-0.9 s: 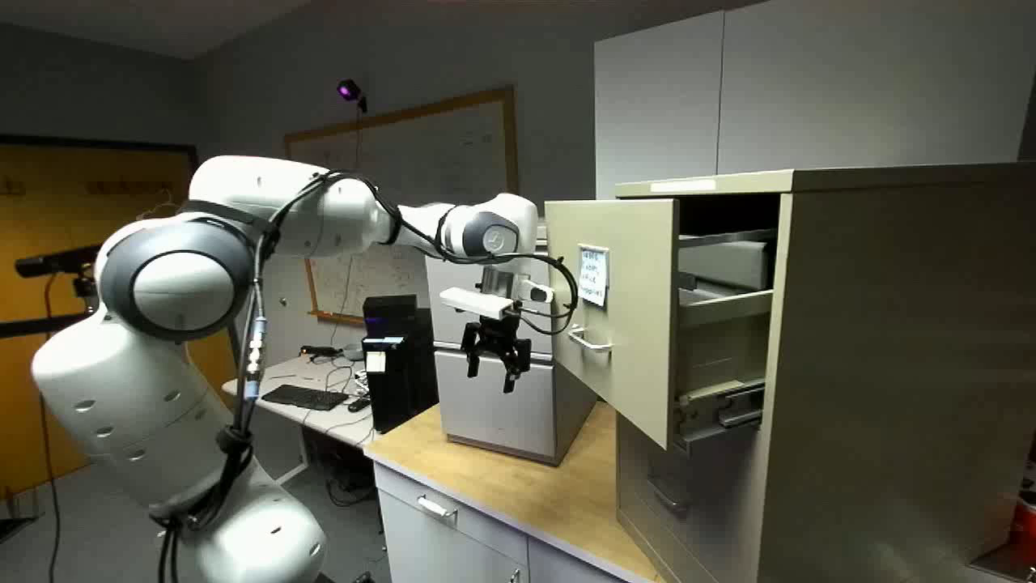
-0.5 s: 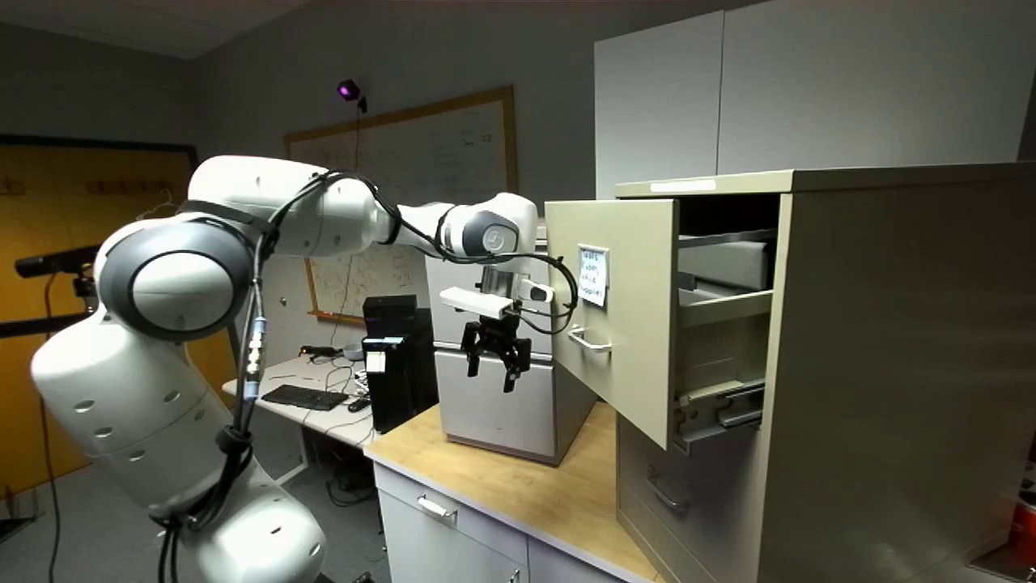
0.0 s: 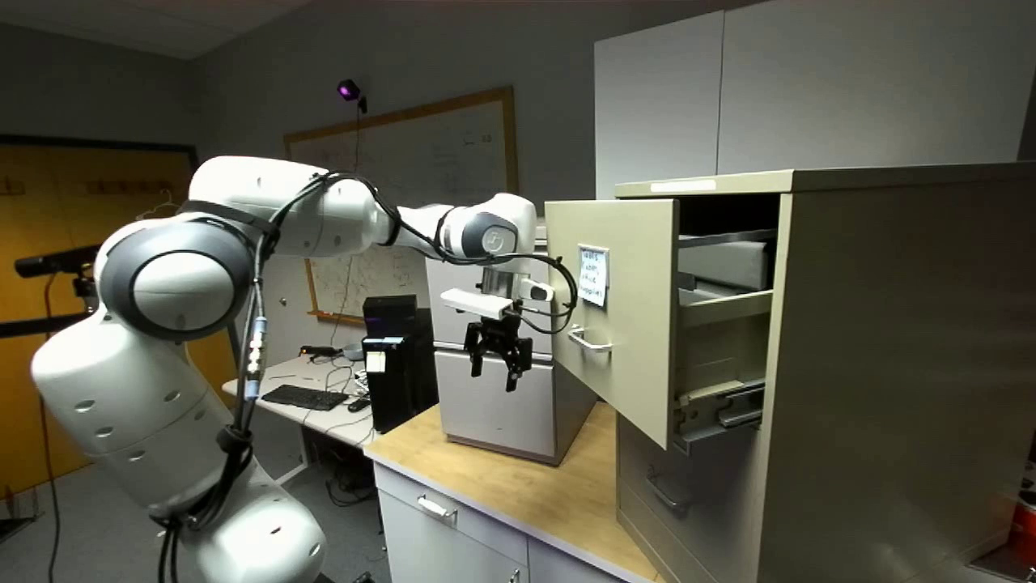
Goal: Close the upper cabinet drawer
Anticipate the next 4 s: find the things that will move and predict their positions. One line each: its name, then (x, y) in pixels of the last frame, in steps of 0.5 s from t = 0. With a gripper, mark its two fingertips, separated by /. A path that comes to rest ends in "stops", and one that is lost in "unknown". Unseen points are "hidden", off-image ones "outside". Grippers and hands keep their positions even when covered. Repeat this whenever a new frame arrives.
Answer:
beige file drawer with paper label: (656, 314) (656, 314) (656, 314) (657, 314) (660, 313) (665, 311) (677, 306) (685, 301) (696, 296)
gripper: (509, 390)/(476, 377) (520, 370)/(506, 367) (539, 341)/(539, 341) (559, 312)/(559, 312) (561, 309)/(561, 309) (574, 308)/(573, 308) (597, 305)/(597, 305) (617, 302)/(617, 302) (632, 300)/(631, 300)

